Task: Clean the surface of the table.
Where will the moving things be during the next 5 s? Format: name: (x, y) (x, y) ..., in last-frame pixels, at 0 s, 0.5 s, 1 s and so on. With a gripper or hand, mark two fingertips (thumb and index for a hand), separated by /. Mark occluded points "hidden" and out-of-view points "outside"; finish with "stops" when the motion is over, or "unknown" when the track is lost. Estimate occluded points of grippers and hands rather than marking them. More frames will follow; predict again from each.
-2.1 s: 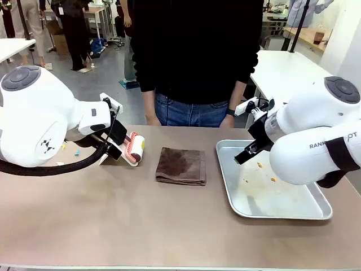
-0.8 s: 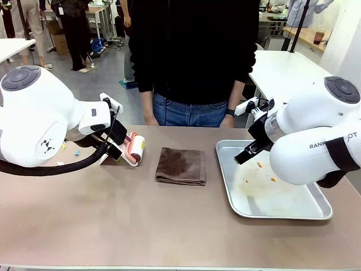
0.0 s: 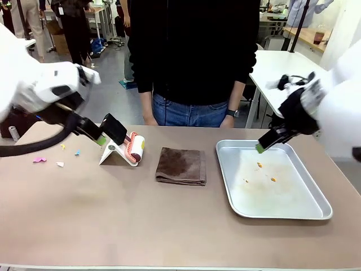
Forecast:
robot's left gripper: (103, 145)/(83, 134) (57, 129)/(44, 133) (1, 117)/(7, 134) (15, 118)/(23, 140) (17, 117)/(24, 139) (16, 118)/(23, 140) (23, 112)/(24, 133) (76, 104)/(66, 120) (113, 118)/(96, 129) (114, 119)/(97, 130) (112, 116)/(91, 125)
robot's right gripper: (280, 141)/(258, 149) (312, 133)/(296, 124) (355, 146)/(353, 124) (343, 163)/(346, 140) (343, 164)/(345, 141) (343, 164)/(344, 140) (327, 134)/(313, 114) (266, 142)/(243, 132) (230, 145)/(205, 139) (229, 144)/(204, 137) (224, 151)/(198, 144)

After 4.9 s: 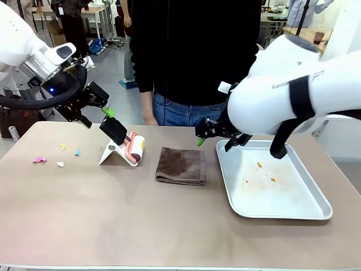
robot's left gripper: (113, 117)/(93, 127) (119, 117)/(98, 126) (119, 118)/(97, 128) (120, 121)/(100, 132) (122, 120)/(103, 132) (119, 120)/(100, 132) (118, 120)/(99, 132) (118, 122)/(99, 133) (113, 129)/(110, 131) (115, 127)/(110, 130) (115, 125)/(111, 127)
robot's right gripper: (225, 150)/(199, 143) (217, 155)/(192, 149) (207, 158)/(182, 153) (207, 160)/(182, 155) (207, 162)/(183, 158) (210, 166)/(185, 163) (209, 167)/(185, 164) (209, 168)/(185, 166) (205, 168)/(187, 166) (197, 167)/(191, 166) (195, 167)/(193, 167)

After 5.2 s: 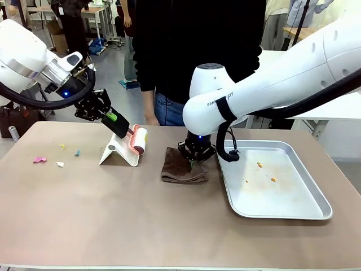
pink lint roller with black handle: (126, 132) (122, 118) (94, 112) (50, 110) (22, 112) (7, 117) (1, 119) (1, 119) (1, 119) (1, 119) (2, 125)
brown cloth: (184, 165) (184, 163) (207, 161) (263, 152) (311, 146) (338, 152) (349, 154) stops
hand on the left: (160, 129)/(155, 136) (160, 129)/(156, 136) (158, 129)/(154, 136) (157, 129)/(153, 136) (156, 129)/(152, 136) (156, 130)/(151, 137) (156, 130)/(151, 137) (156, 126)/(152, 133) (121, 120)/(107, 127) (98, 118)/(78, 126) (99, 119)/(78, 127)
robot's left gripper: (116, 121)/(112, 124) (110, 109)/(106, 112) (86, 104)/(84, 109) (14, 95)/(16, 103) outside outside stops
robot's right gripper: (195, 167)/(193, 167) (191, 156)/(190, 155) (197, 146)/(196, 144) (260, 147)/(260, 145) (351, 131)/(352, 129) outside stops

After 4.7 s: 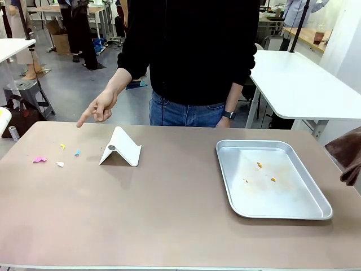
pink lint roller with black handle: (1, 119) (2, 129) (4, 145) (11, 154) (19, 153) (27, 150) (35, 148) (44, 145) (52, 143) (38, 136) (10, 127)
pink paper scrap: (39, 160) (39, 160) (39, 160) (39, 160) hidden hidden hidden hidden hidden hidden (5, 120)
yellow paper scrap: (63, 147) (63, 147) (63, 147) (63, 147) (63, 147) (63, 147) (63, 147) hidden hidden hidden (1, 110)
blue paper scrap: (77, 152) (77, 152) (77, 152) (77, 152) (77, 152) (77, 152) (77, 152) hidden hidden hidden (13, 121)
white paper scrap: (60, 164) (60, 164) (60, 164) (60, 164) (60, 164) (60, 164) (64, 164) (72, 162) (80, 160) (57, 156) (12, 151)
hand on the left: (99, 119)/(78, 126) (98, 119)/(77, 127) (99, 119)/(78, 127) (98, 119)/(78, 128) (109, 118)/(94, 124) (123, 117)/(113, 120) (133, 118)/(127, 120) (137, 123)/(131, 127) (140, 127)/(135, 133) (147, 129)/(142, 136) (155, 129)/(151, 136)
hand on the right: (215, 132)/(220, 138) (216, 132)/(220, 138) (216, 132)/(221, 138) (216, 132)/(221, 138) (214, 131)/(218, 138) (211, 131)/(215, 138) (208, 131)/(213, 138) (205, 130)/(210, 137) (202, 130)/(207, 137) (206, 130)/(210, 137) (213, 130)/(218, 137)
robot's left gripper: outside outside outside outside outside outside (24, 143)/(21, 148) (38, 143)/(36, 147) (45, 141)/(43, 146) (7, 122)/(6, 127) outside

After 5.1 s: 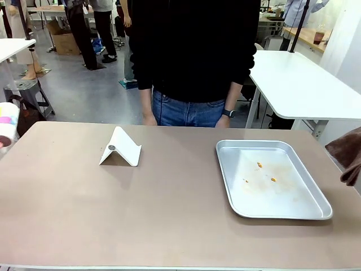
pink lint roller with black handle: (5, 125) (1, 129) (3, 141) stops
brown cloth: (349, 154) (349, 154) (349, 154) (349, 154) (349, 154) (349, 154) (353, 152) (334, 137) (305, 150) (297, 163) (289, 167)
pink paper scrap: (5, 120) hidden hidden hidden hidden hidden hidden (1, 141) stops
blue paper scrap: (13, 121) hidden (3, 142) stops
robot's right gripper: outside outside outside outside outside outside outside (337, 126)/(336, 125) (303, 144)/(302, 143) (299, 156)/(298, 156) (287, 160)/(285, 159)

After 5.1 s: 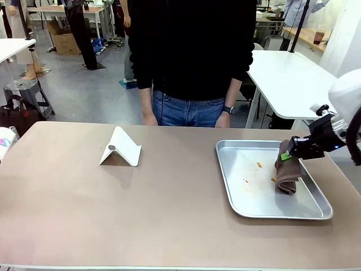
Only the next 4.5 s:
brown cloth: (288, 168) (276, 168) (268, 171) (261, 172) (260, 171) (260, 170) (266, 167) (278, 166) (288, 163) (314, 147)
hand on the left: (157, 128)/(153, 134) (161, 127)/(156, 134) (165, 126)/(160, 133) (164, 127)/(159, 133) (161, 127)/(156, 134) (157, 127)/(153, 134) (155, 128)/(151, 134) (155, 127)/(150, 134) stops
hand on the right: (215, 129)/(219, 135) (218, 129)/(223, 136) (222, 130)/(227, 137) (224, 130)/(228, 137) (220, 129)/(225, 136) (216, 129)/(221, 136) (214, 129)/(219, 135) (213, 129)/(218, 135) (214, 128)/(219, 135) (218, 128)/(223, 135)
robot's right gripper: (284, 159)/(282, 159) (266, 164)/(265, 163) (256, 169)/(255, 169) (245, 174)/(244, 173) (236, 179)/(235, 178) (248, 171)/(246, 171) (263, 165)/(261, 165) (279, 164)/(278, 164) (284, 156)/(283, 155) (320, 135)/(321, 134)

